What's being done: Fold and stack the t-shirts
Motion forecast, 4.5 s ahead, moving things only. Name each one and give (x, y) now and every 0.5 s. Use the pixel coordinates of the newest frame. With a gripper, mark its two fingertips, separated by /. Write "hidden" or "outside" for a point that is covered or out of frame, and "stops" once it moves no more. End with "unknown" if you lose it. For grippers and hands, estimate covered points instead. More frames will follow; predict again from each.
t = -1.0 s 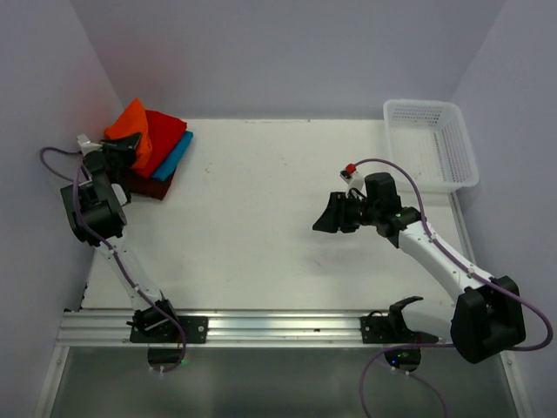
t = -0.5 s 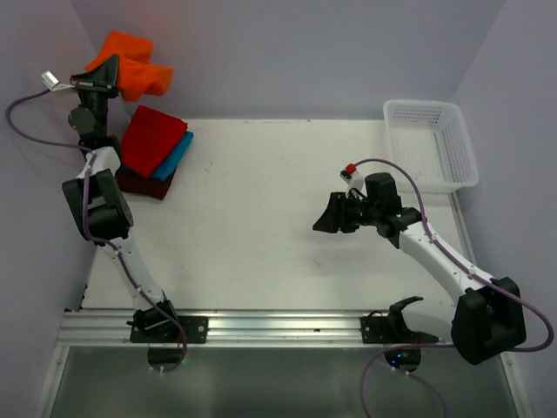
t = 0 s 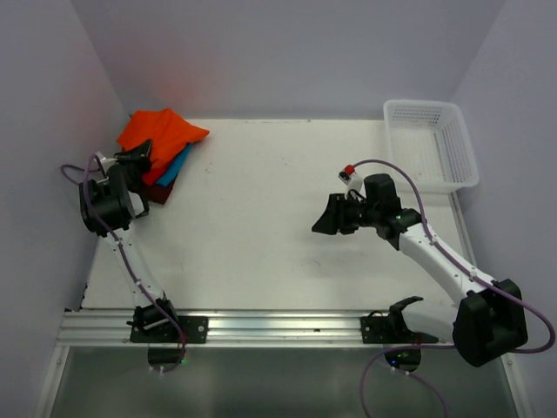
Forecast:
orange t-shirt: (159, 139) (157, 128) (138, 147) (137, 148) (126, 110) (141, 144) stops
robot's left gripper: (149, 143)/(149, 142) (137, 124)/(137, 123) (126, 136)/(126, 135) (138, 155)/(137, 154) (117, 93)/(116, 92) (143, 155)/(142, 151) (139, 175)/(136, 149) (126, 170)/(139, 147) (212, 179)/(236, 184) (254, 207)/(274, 220)
robot's right gripper: (313, 229)/(322, 227) (312, 231)/(322, 229) (312, 231)/(321, 229) (312, 231)/(322, 229) (312, 231)/(322, 230) (312, 232)/(321, 230) (311, 232)/(322, 230) (311, 231)/(322, 229) (321, 227)/(342, 224) (330, 224)/(357, 221)

